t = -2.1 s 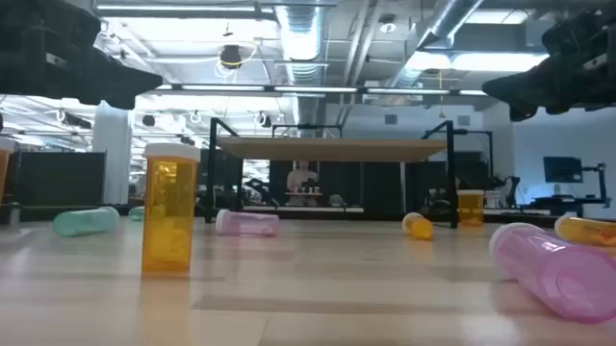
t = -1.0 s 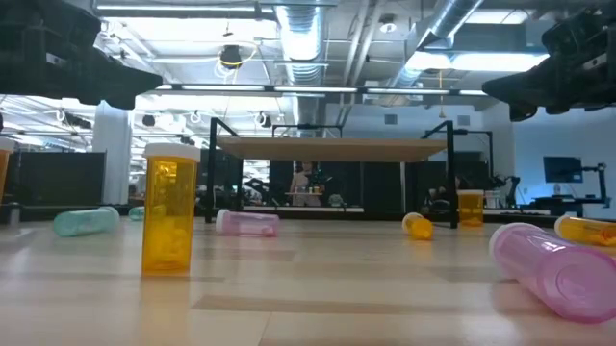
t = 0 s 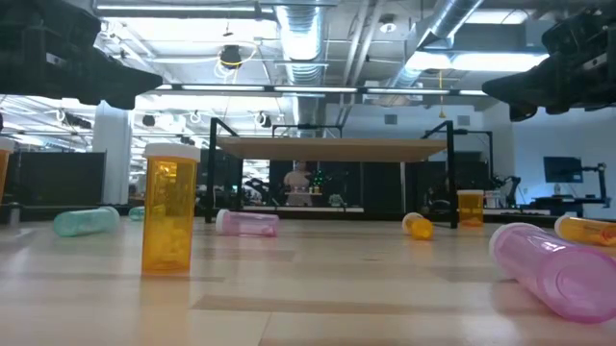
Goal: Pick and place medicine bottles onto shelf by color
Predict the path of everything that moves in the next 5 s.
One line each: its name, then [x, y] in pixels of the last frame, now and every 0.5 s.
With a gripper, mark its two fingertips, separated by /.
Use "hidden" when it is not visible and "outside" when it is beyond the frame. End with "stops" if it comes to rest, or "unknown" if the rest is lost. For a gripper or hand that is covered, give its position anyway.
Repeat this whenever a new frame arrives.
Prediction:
robot's right gripper: [483, 92]/[481, 93] [483, 92]/[481, 93] [483, 92]/[481, 93] [483, 92]/[481, 93] [483, 92]/[481, 93] [483, 92]/[481, 93] [483, 92]/[481, 93] [483, 91]/[481, 92] [484, 60]/[482, 62] outside outside

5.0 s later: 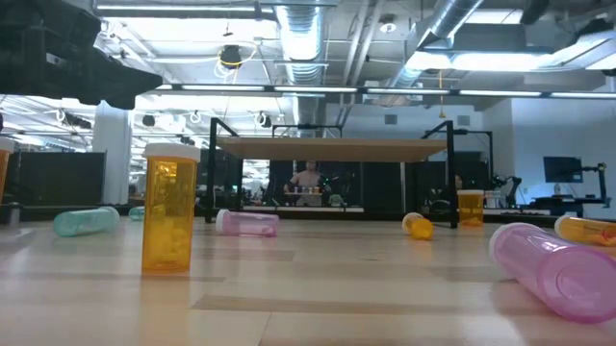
robot's right gripper: outside [489, 18]/[489, 20] [492, 55]/[492, 57] [483, 90]/[490, 96] [474, 148]/[494, 150] [462, 164]/[483, 168] [465, 188]/[485, 193] [452, 184]/[469, 188] [451, 185]/[468, 188] [453, 185]/[470, 188] [455, 189]/[472, 191]

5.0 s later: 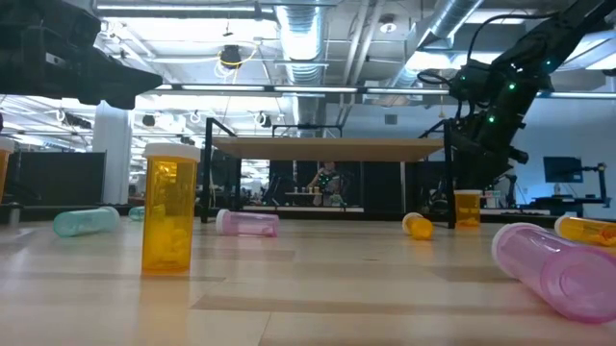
short amber pill bottle: [467, 209] [470, 207] [473, 207] [474, 208] [477, 209] [477, 208] [477, 188] [476, 164] [455, 127] [430, 97] [407, 111]
robot's right gripper: [455, 189]/[472, 191] [455, 191]/[477, 193] [450, 182]/[473, 185] [459, 186]/[483, 186] [458, 197]/[481, 197] [465, 199]/[482, 199] [469, 193]/[486, 193] [466, 155]/[483, 158] [447, 97]/[461, 103] [416, 84]/[429, 91] [392, 98]/[406, 103]

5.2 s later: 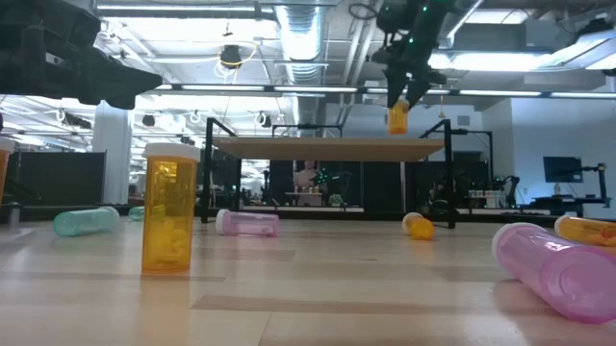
short amber pill bottle: [398, 116] [395, 123] [393, 129] [393, 132] [394, 134] stops
robot's right gripper: [390, 110]/[404, 113] [387, 121]/[401, 125] [383, 122]/[397, 125] [387, 123]/[401, 126] [385, 122]/[399, 125] [390, 136]/[404, 137] [397, 125]/[412, 128] [390, 122]/[405, 125] [393, 129]/[408, 132] stops

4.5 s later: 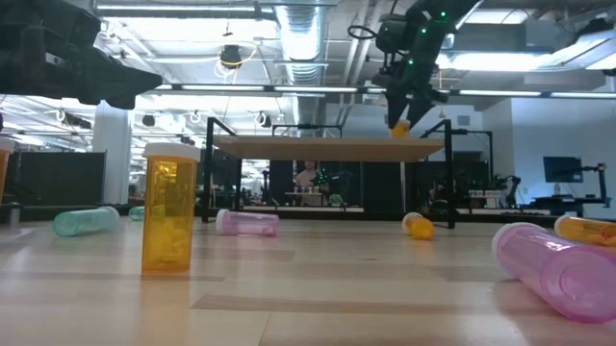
robot's left gripper: [160, 84]/[160, 84] [160, 84]/[160, 84] [160, 84]/[160, 84] [160, 84]/[160, 84] [160, 84]/[160, 84] [160, 84]/[160, 84] [160, 83]/[160, 83] [162, 37]/[162, 37] [156, 47]/[156, 47] [50, 47]/[50, 47] outside
robot's right gripper: [389, 128]/[405, 131] [388, 129]/[406, 132] [388, 129]/[409, 133] [393, 100]/[416, 107] [417, 42]/[435, 56] outside/[447, 23] outside outside outside outside outside

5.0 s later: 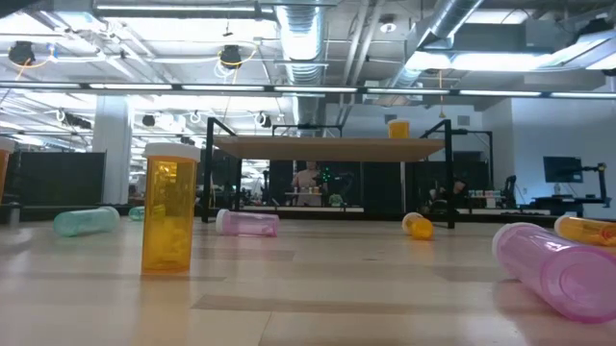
robot's left gripper: outside outside outside outside [20, 140]/outside outside outside outside [2, 180]/outside outside [1, 232]/outside

